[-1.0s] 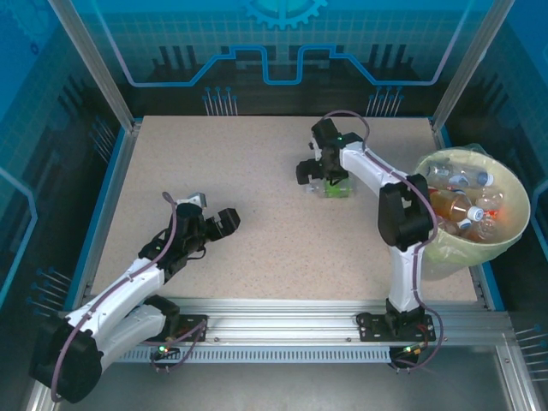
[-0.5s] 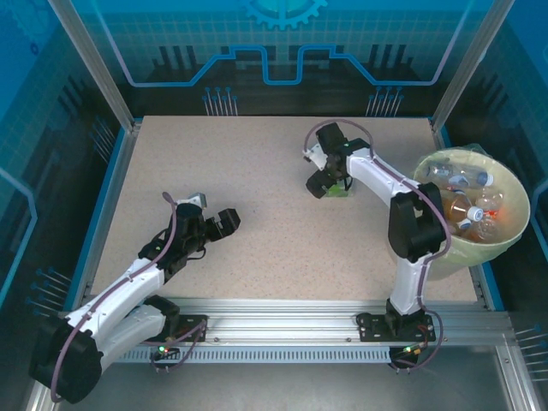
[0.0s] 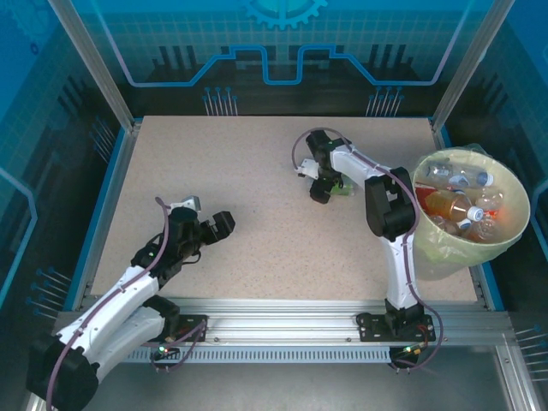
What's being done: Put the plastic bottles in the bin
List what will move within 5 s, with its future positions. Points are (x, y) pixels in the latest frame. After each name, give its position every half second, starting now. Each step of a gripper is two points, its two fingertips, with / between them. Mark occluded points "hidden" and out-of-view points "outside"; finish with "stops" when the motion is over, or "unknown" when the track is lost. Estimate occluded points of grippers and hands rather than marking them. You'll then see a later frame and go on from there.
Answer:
clear bottle with green label: (333, 186) hidden hidden hidden hidden hidden hidden (490, 211) (493, 211) (497, 212) (501, 213)
bin with pale green liner: (461, 213) (461, 213) (461, 213) (461, 213) (461, 213) (461, 213) (461, 213) (461, 213) (464, 214) (468, 214) (472, 215)
amber bottle with white cap: (449, 205) (449, 205) (449, 205) (449, 205) (449, 205) (449, 205) (449, 205) (449, 205) (452, 205) (456, 206) (460, 207)
clear bottle with blue label: (458, 176) (458, 176) (458, 176) (458, 176) hidden hidden hidden (463, 175) (466, 175) (470, 176) (474, 177)
robot's left gripper: (203, 227)/(228, 218) (209, 223)/(233, 215) (220, 221)/(242, 213) (224, 217)/(245, 209) (219, 219)/(242, 209) (197, 212)/(224, 202) (154, 207)/(185, 193) (141, 223)/(169, 205) (144, 222)/(172, 207) (169, 198)/(197, 193) (173, 194)/(202, 191)
robot's right gripper: (322, 198)/(332, 177) (320, 182)/(328, 169) (357, 149)/(375, 138) (484, 156)/(512, 160) (482, 184)/(518, 192) (453, 162)/(499, 175) (343, 182)/(374, 170) (315, 202)/(342, 189) (355, 202)/(384, 198) (354, 191)/(382, 187) (353, 193)/(381, 189)

